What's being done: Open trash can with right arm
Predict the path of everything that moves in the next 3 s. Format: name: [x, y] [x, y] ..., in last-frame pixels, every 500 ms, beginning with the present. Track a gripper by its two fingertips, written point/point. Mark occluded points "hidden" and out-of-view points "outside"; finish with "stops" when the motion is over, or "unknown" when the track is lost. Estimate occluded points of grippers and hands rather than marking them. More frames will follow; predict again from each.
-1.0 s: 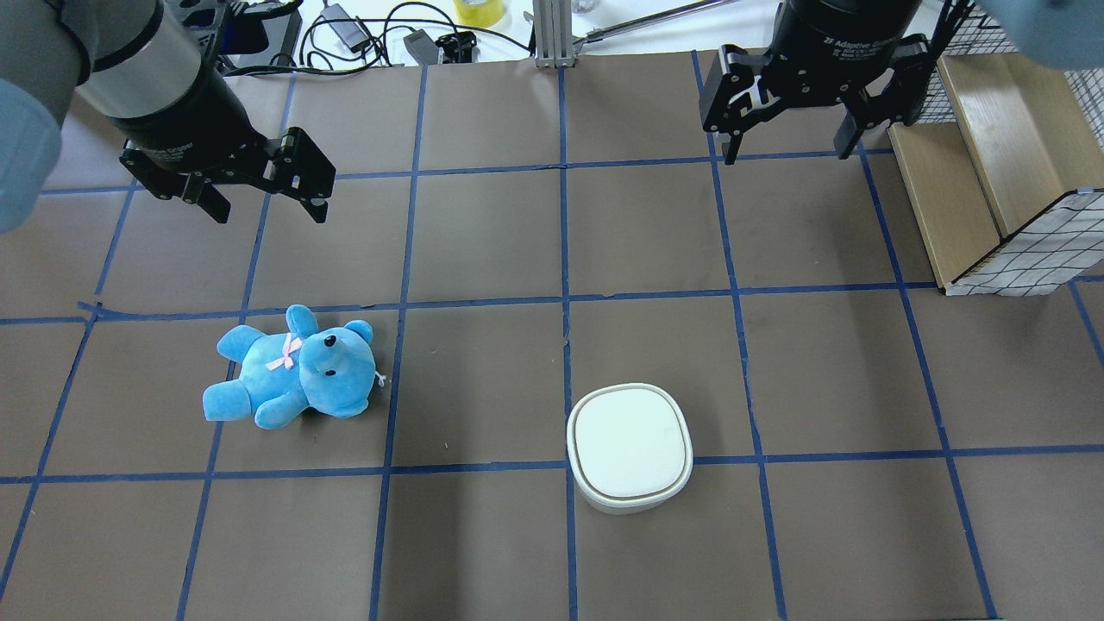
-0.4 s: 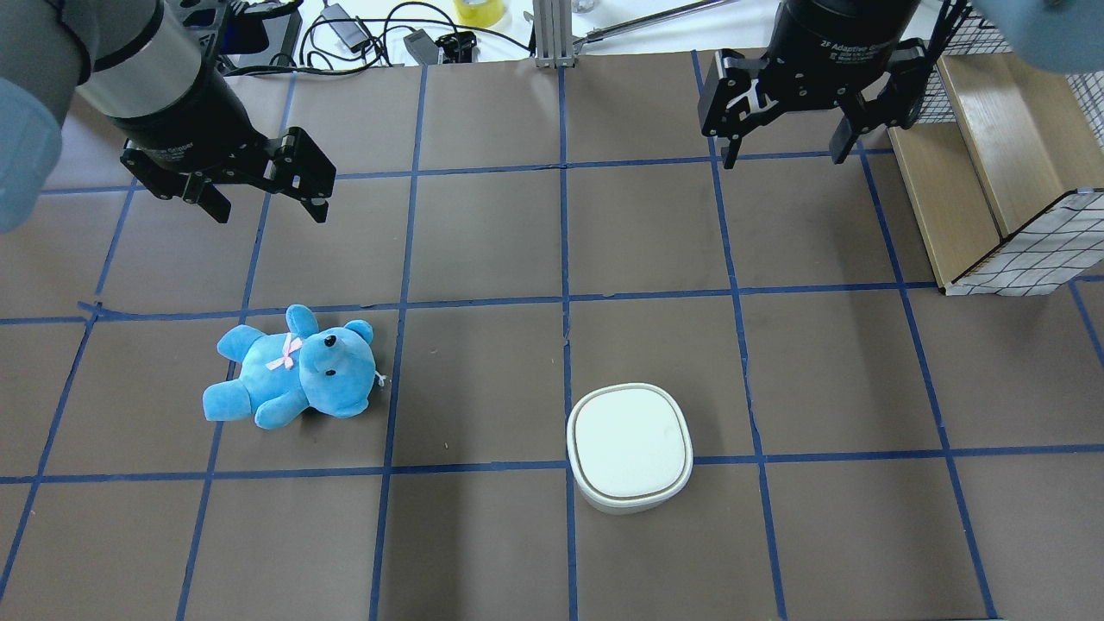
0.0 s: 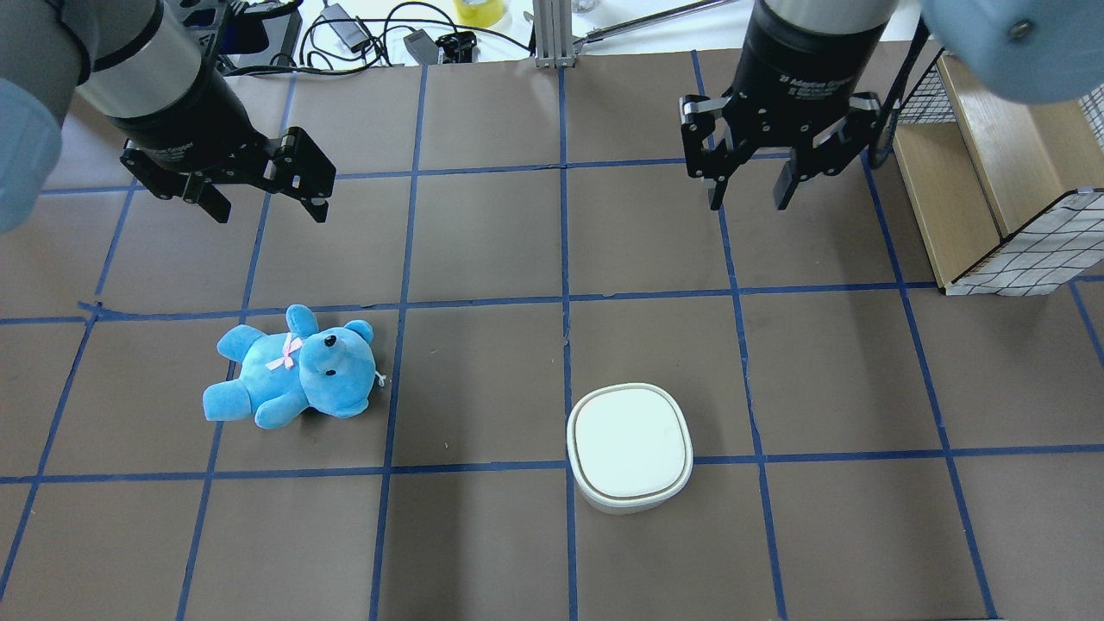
robot's right gripper: [709, 204]/[779, 203] [644, 356]/[644, 356] [630, 430]/[631, 430] [629, 435]/[629, 435] [598, 361]/[656, 360] [680, 222]/[781, 216] [749, 170]/[854, 167]

